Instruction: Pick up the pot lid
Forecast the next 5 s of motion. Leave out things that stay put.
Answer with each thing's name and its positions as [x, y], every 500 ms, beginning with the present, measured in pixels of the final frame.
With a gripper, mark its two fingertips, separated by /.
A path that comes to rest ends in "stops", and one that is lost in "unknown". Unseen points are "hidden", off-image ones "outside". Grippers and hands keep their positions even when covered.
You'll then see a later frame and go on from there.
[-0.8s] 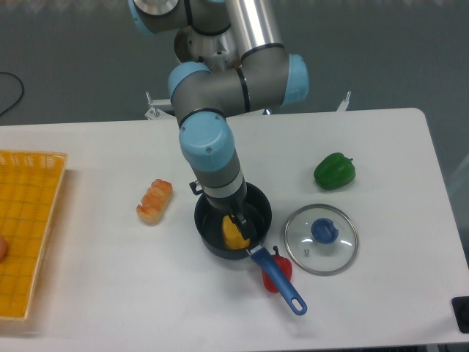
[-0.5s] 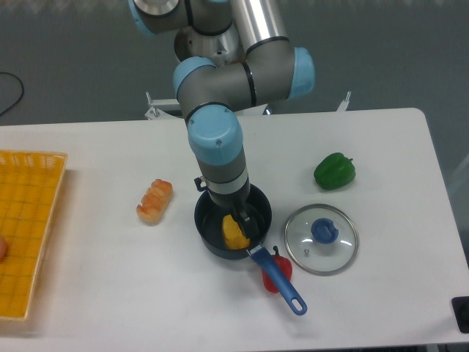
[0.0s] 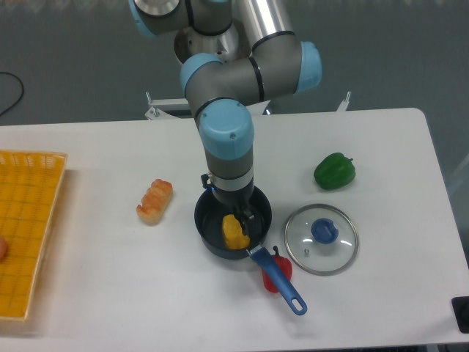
gripper: [246, 233]/[223, 200] [255, 235]/[230, 203] [310, 232]/[287, 199] [332, 246]/[310, 213] [331, 248]/[310, 215] [336, 247]/[316, 214] [336, 249]/[316, 217] [335, 249]/[315, 218] [334, 248]/[316, 219] [332, 245]/[317, 222] [332, 244]/[319, 224]

